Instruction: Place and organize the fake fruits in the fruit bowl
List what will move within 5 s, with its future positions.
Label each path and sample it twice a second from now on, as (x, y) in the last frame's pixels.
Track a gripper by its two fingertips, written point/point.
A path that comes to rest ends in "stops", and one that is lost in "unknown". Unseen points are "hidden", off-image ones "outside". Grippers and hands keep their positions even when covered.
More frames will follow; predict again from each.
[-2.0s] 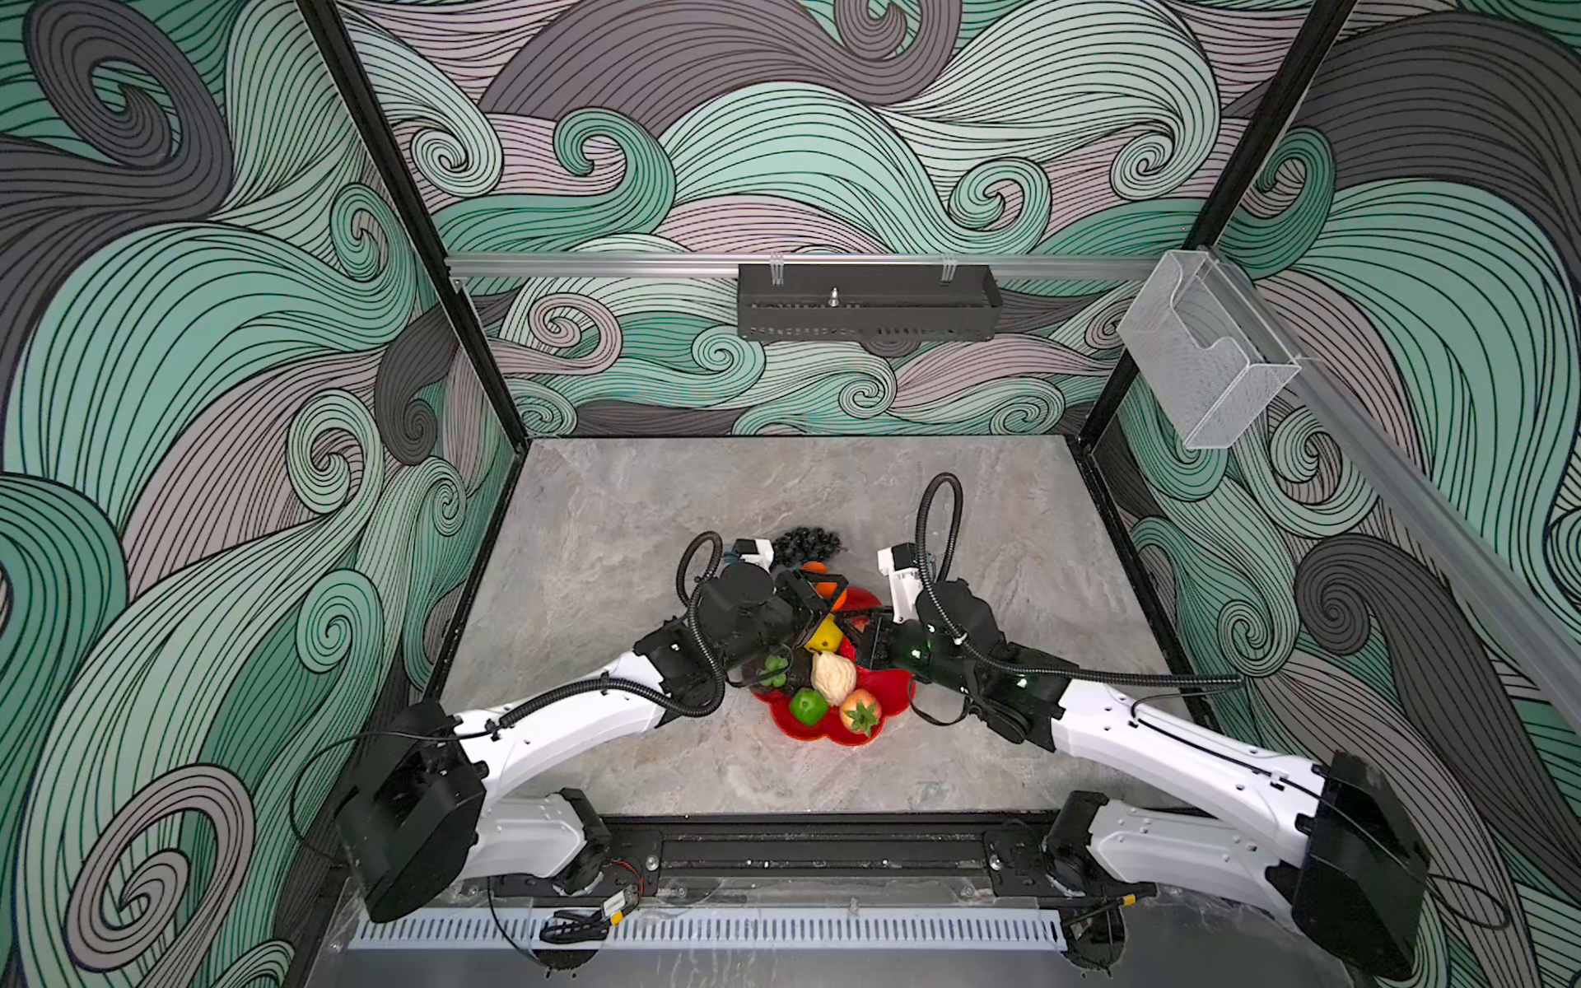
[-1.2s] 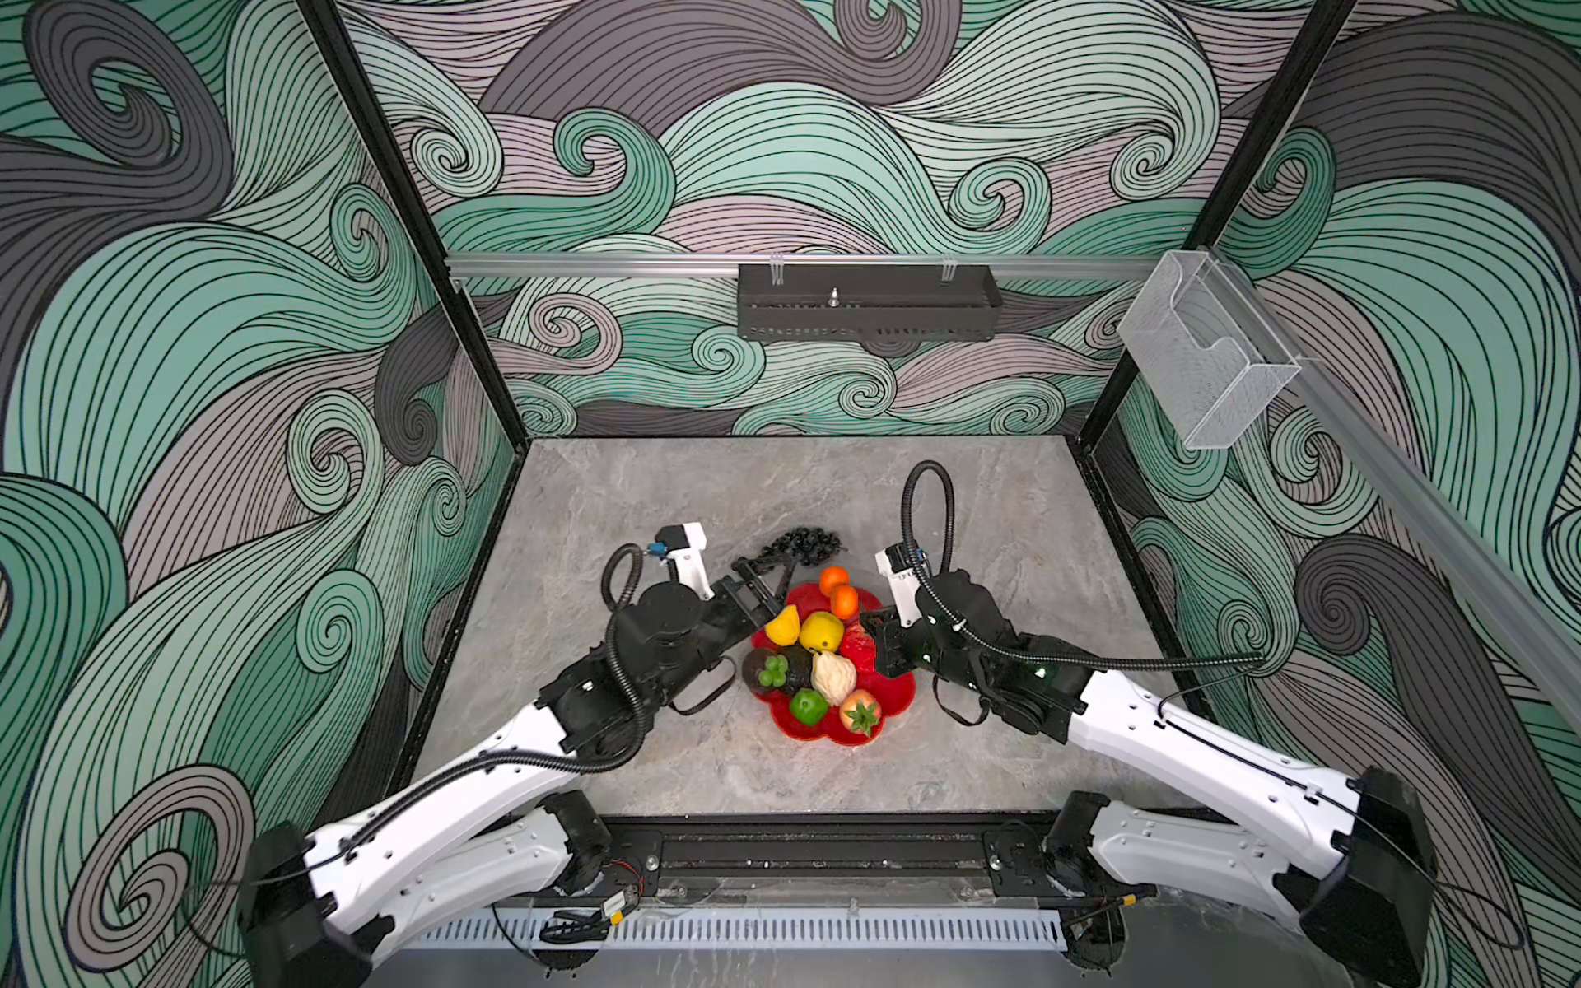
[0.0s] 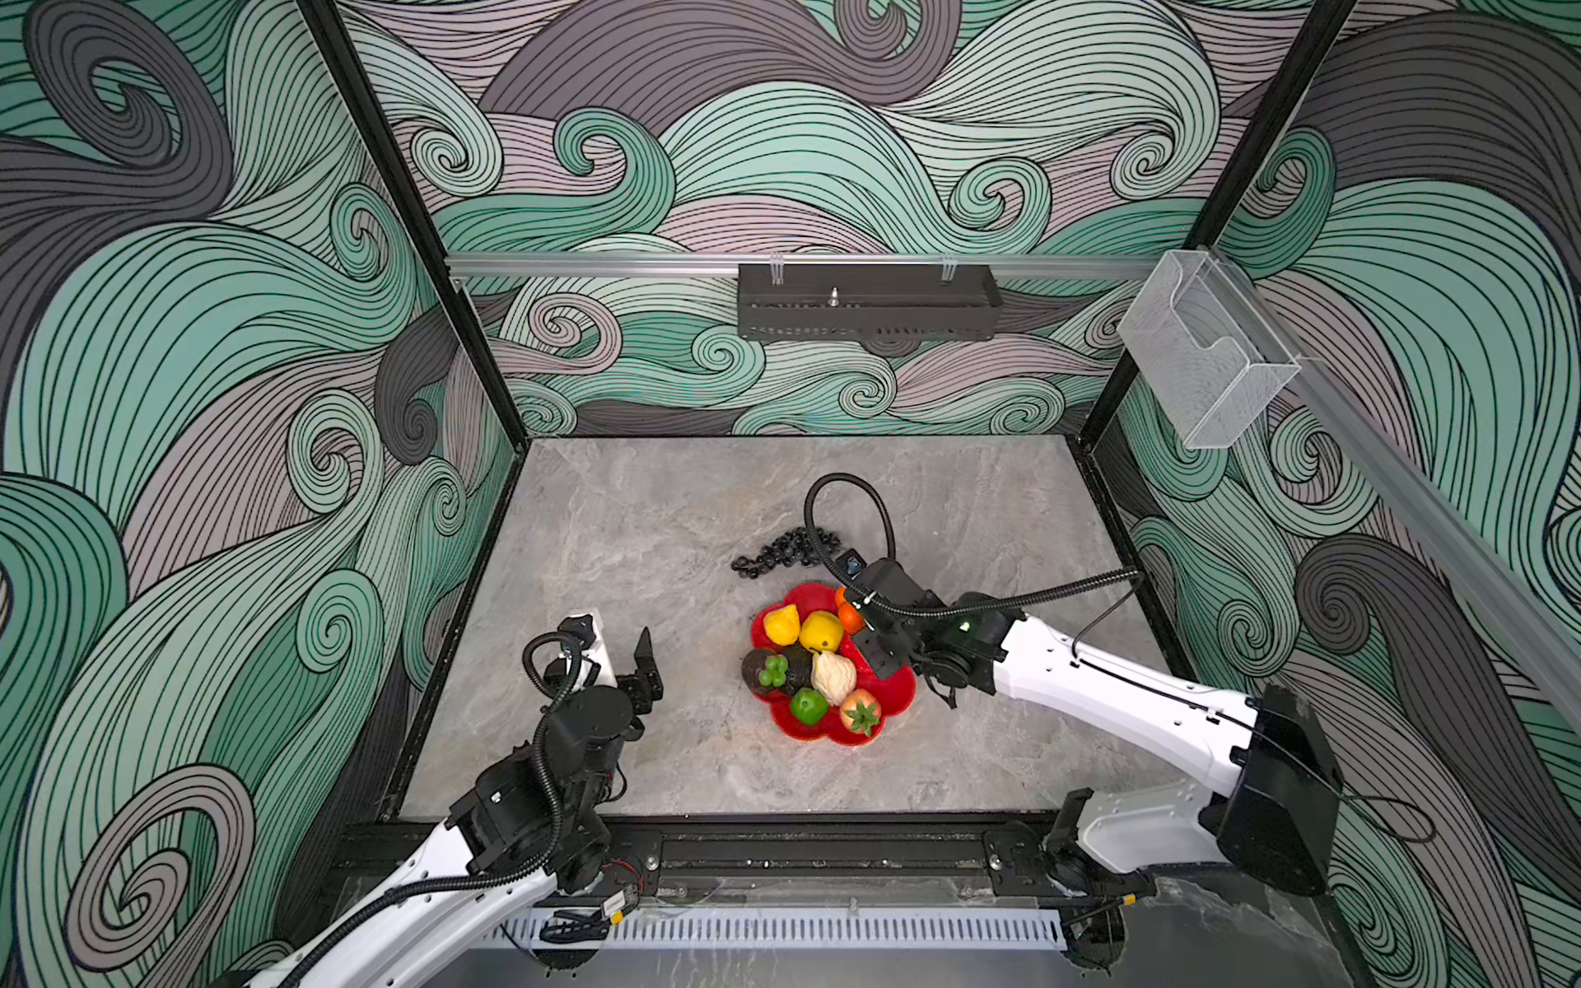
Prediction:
pair of small oranges: (852, 613) hidden hidden hidden hidden hidden (884, 694) stops
robot's left gripper: (589, 639)/(648, 632) (591, 637)/(650, 632) (591, 637)/(651, 631) (591, 637)/(651, 631) (591, 636)/(651, 630) (596, 635)/(656, 630) (665, 584)/(721, 584) (671, 604)/(727, 605) (651, 606)/(710, 607) stops
robot's right gripper: (874, 624)/(875, 623) (919, 654)/(921, 653) (915, 678)/(917, 677) (913, 692)/(918, 687) (909, 695)/(923, 684) (901, 697)/(931, 675) (932, 662)/(986, 642) (900, 593)/(940, 603) (859, 546)/(878, 558) (849, 547)/(859, 556) (841, 545)/(848, 552)

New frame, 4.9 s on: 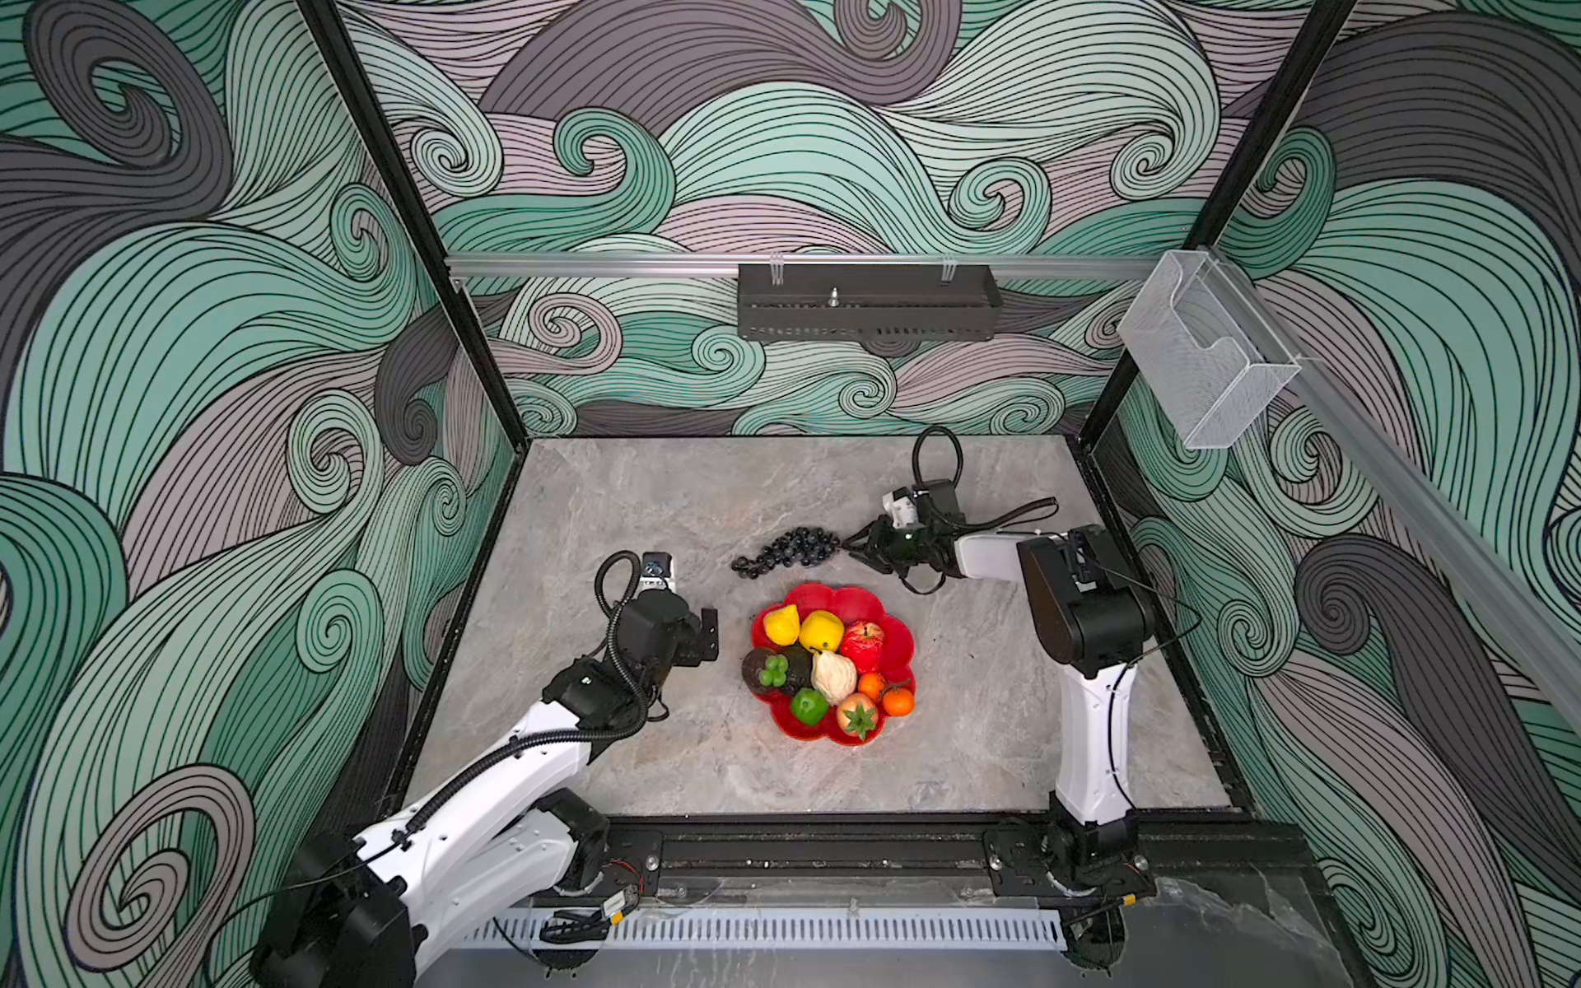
bunch of black grapes: (790, 548) (790, 548) (788, 546) (790, 546) (790, 546) (791, 545) (794, 540) (803, 521) (808, 518) (813, 541) (822, 560)
robot's right gripper: (842, 544)/(850, 551) (837, 542)/(841, 546) (832, 534)/(837, 538) (835, 536)/(840, 541) (837, 538)/(841, 541) (838, 529)/(839, 530) (806, 505)/(807, 506) (797, 485)/(798, 485) (804, 472)/(805, 472) (813, 489)/(815, 489) (815, 525)/(816, 525)

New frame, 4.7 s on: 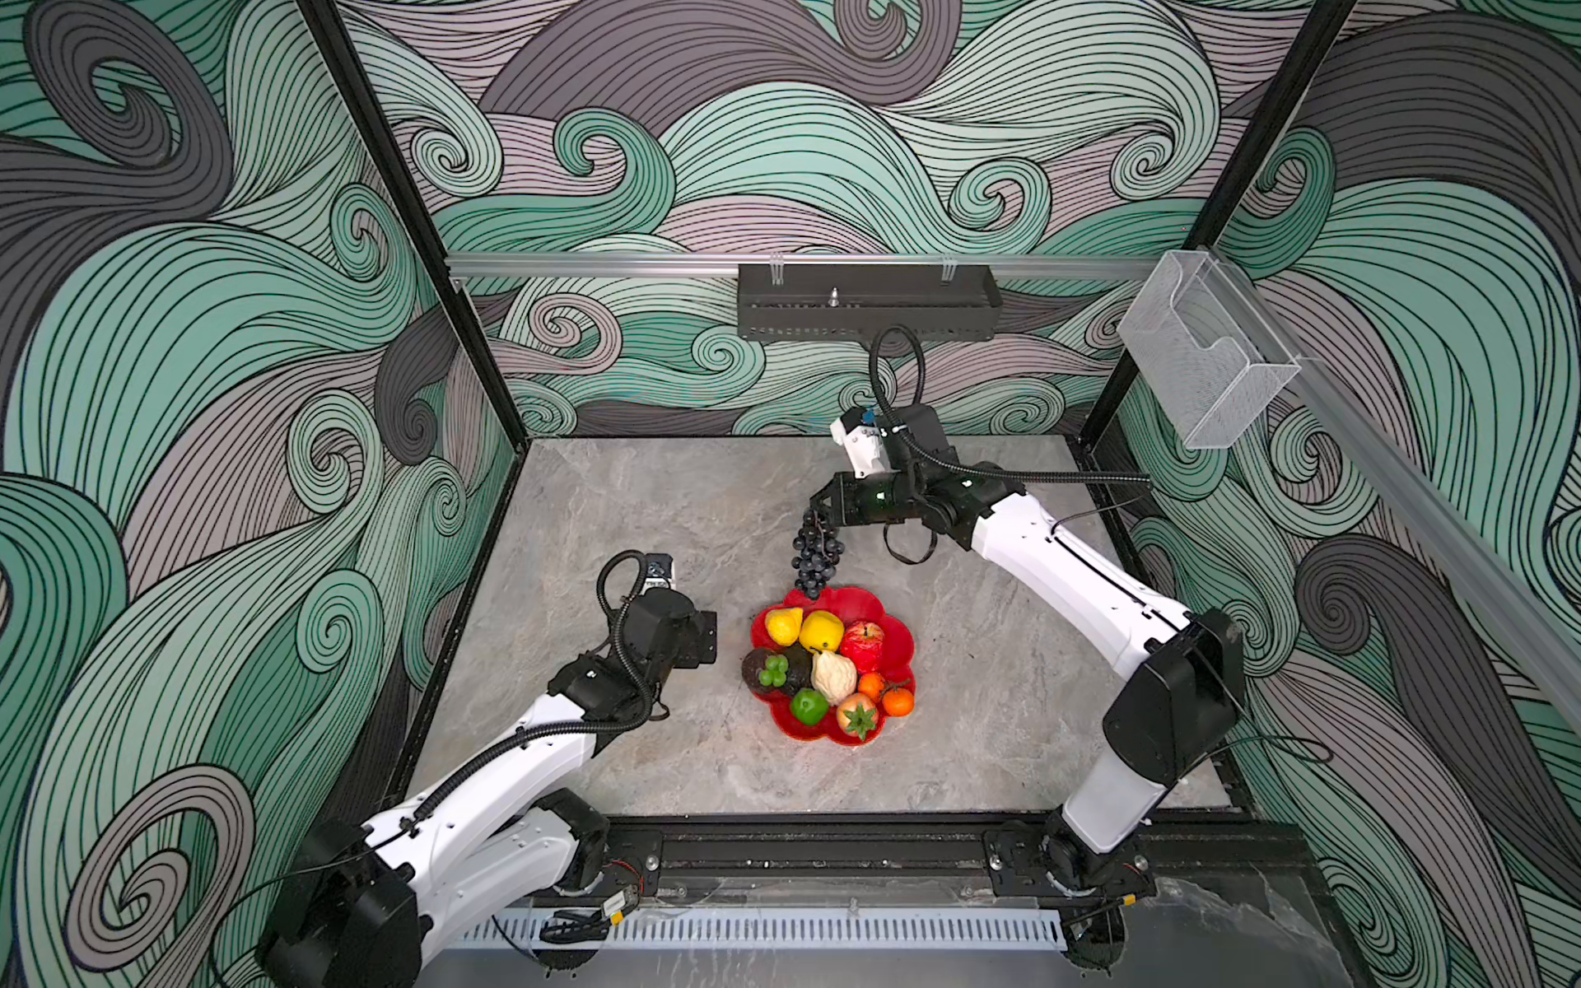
bunch of black grapes: (815, 548) (825, 566) (836, 587) (847, 606) (851, 608) (857, 608) stops
robot's left gripper: (643, 614)/(706, 615) (643, 614)/(706, 615) (643, 614)/(706, 615) (643, 614)/(706, 615) (643, 612)/(707, 612) (644, 612)/(707, 613) (643, 612)/(707, 613) (618, 599)/(685, 593) (531, 593)/(594, 568) (552, 596)/(610, 580) (563, 587)/(621, 574)
robot's right gripper: (812, 503)/(813, 503) (818, 530)/(820, 530) (843, 553)/(844, 553) (866, 587)/(867, 587) (878, 608)/(880, 608) (879, 622)/(891, 623) (891, 616)/(914, 617) (956, 568)/(1016, 579) (998, 586)/(1063, 595) (987, 577)/(1048, 582) (987, 566)/(1047, 571)

